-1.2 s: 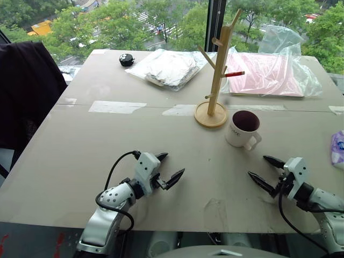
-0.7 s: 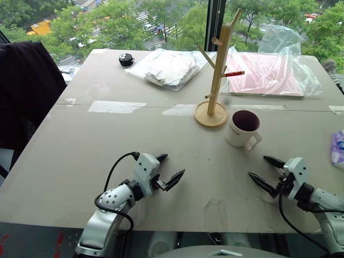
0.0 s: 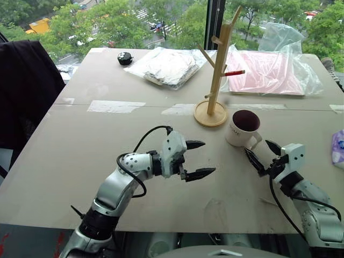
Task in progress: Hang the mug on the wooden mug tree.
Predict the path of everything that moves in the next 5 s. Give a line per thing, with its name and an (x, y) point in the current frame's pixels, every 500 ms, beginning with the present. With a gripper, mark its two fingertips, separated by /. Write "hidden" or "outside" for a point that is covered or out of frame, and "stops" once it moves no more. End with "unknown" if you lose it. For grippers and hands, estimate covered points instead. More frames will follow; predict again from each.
white mug with dark interior: (243, 130) (243, 130) (241, 129) (239, 128) (238, 126) (238, 126) (239, 130) (240, 134) (249, 115) (249, 96) (238, 89)
left gripper: (205, 144)/(216, 169) (209, 144)/(217, 171) (209, 148)/(217, 174) (209, 146)/(217, 172) (208, 143)/(218, 168) (209, 141)/(219, 166) (210, 140)/(219, 166) (210, 137)/(221, 162) (206, 120)/(223, 142) (188, 103)/(213, 120) (180, 101)/(207, 115)
right gripper: (244, 147)/(265, 140) (245, 145)/(259, 141) (247, 144)/(253, 142) (245, 143)/(253, 139) (242, 142)/(254, 136) (243, 140)/(257, 136) (247, 140)/(258, 137) (251, 137)/(255, 133) (259, 107)/(261, 103) (255, 77)/(256, 73) (242, 69)/(243, 65)

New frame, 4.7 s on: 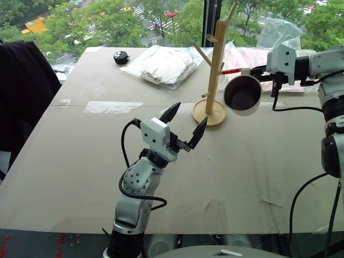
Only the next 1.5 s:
white mug with dark interior: (243, 94) (235, 85) (231, 90) (226, 94)
left gripper: (181, 102)/(207, 116) (179, 100)/(207, 115) (177, 119)/(201, 134) (175, 139)/(194, 153)
right gripper: (247, 74)/(248, 70) (239, 66)/(240, 61) (243, 103)/(250, 93) (247, 140)/(260, 125)

